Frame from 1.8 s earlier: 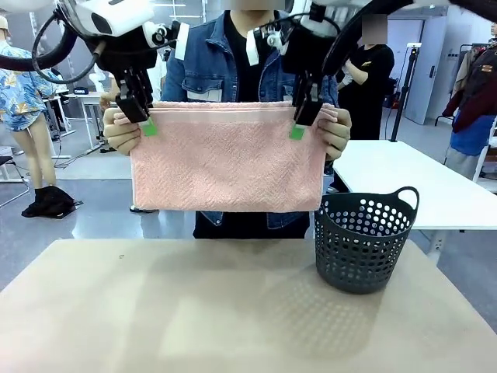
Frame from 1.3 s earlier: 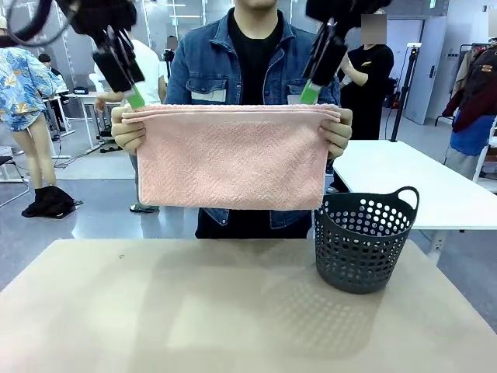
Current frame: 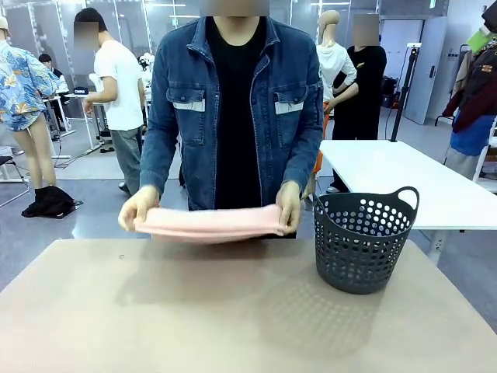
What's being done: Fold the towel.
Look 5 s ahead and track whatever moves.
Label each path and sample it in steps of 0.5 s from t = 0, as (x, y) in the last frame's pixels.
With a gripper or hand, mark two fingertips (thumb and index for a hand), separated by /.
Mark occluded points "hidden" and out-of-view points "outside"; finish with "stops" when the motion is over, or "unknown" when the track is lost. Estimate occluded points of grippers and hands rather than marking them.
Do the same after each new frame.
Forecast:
pink towel: (211, 224) (223, 243) (235, 262) (248, 266) (250, 264) (239, 282) (226, 305) (224, 310) stops
black perforated basket: (363, 241) (363, 241) (363, 241) (363, 241) (363, 241) (363, 241) (363, 241) (363, 241) (363, 241) (366, 227) (373, 192)
mannequin in blue floral shirt: (23, 113) (23, 113) (23, 113) (23, 113) (25, 111) (50, 111) (81, 111) (93, 111) (101, 111) stops
black trousers: (50, 203) (50, 203) (50, 203) (50, 203) (50, 203) (75, 204) (105, 206) (116, 206) (122, 207) stops
hand on the left: (140, 222)/(134, 228) (177, 221)/(171, 232) (215, 220)/(208, 235) (256, 242)/(260, 254) (233, 242)/(225, 253) (218, 254)/(202, 265) (208, 270)/(188, 282) (194, 262)/(177, 274) (178, 249)/(166, 260) (189, 241)/(179, 249) (240, 238)/(228, 243)
hand on the right: (282, 224)/(281, 232) (277, 238)/(282, 244) (272, 252)/(283, 256) (275, 250)/(283, 259) (265, 242)/(280, 255) (259, 253)/(277, 268) (255, 268)/(275, 286) (274, 249)/(286, 265) (299, 222)/(300, 235) (319, 194)/(315, 206) (334, 167)/(330, 179)

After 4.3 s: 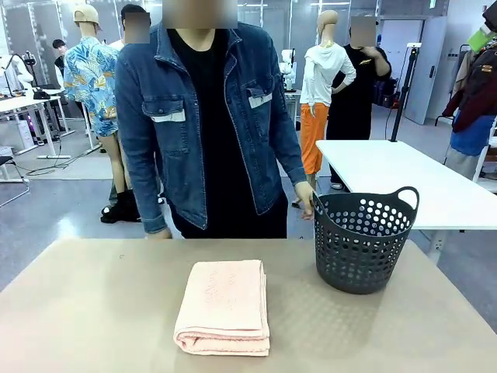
black perforated basket: (363, 241) (370, 206) (378, 172) (384, 143) (386, 142) (385, 146) stops
mannequin in blue floral shirt: (105, 110) (102, 111) (99, 111) (97, 112) (95, 114) (85, 116) (85, 118) (89, 120) (96, 125) (99, 128) (96, 129)
mannequin in white top and orange pants: (322, 109) (322, 109) (322, 109) (322, 109) (324, 108) (341, 103) (385, 96) (428, 93) (459, 95) (483, 100) (495, 109)
black trousers: (126, 207) (125, 207) (125, 207) (124, 208) (120, 214) (116, 217) (115, 218) (118, 226) (123, 233) hidden hidden
hand on the left: (169, 242)/(159, 252) (219, 239)/(208, 246) (270, 237)/(257, 240) (313, 235)/(299, 236) (324, 234)/(313, 240) (327, 223)/(313, 226) (328, 209)/(314, 213) (323, 214)/(307, 217) (328, 215)/(312, 220) (325, 219)/(311, 224) (322, 226)/(308, 230)
hand on the right: (314, 205)/(309, 218) (328, 178)/(324, 190) (343, 151)/(338, 162) (356, 129)/(352, 140) (362, 127)/(358, 138) (363, 129)/(359, 140) (362, 130)/(360, 143) outside outside outside outside
robot's left gripper: outside outside outside (34, 178)/(4, 170) (103, 238)/(73, 235) (130, 257)/(99, 257) (130, 256)/(99, 256) (143, 258)/(115, 263) (179, 283)/(151, 290) (207, 292)/(181, 302) (213, 295)/(189, 306)

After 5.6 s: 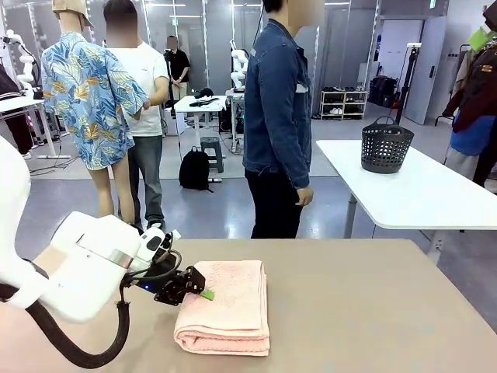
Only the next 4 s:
pink towel: (224, 309) (222, 308) (202, 306) (148, 302) (92, 297) (70, 293) (68, 293) (66, 297) (65, 298)
black trousers: hidden hidden hidden (126, 242) (125, 240) (118, 218) (112, 203) (110, 200) (108, 196)
hand on the left: (310, 201)/(296, 204) (306, 204)/(292, 206) (311, 205)/(297, 208) (313, 209)/(298, 212) (316, 209)/(302, 213) (314, 209)/(301, 213) stops
robot's left gripper: (211, 298)/(201, 303) (207, 298)/(203, 300) (197, 294)/(194, 296) (140, 288)/(137, 289) (75, 283)/(72, 284) (54, 279)/(50, 281) (59, 275)/(42, 280) (55, 270)/(34, 276) (51, 261)/(26, 268)

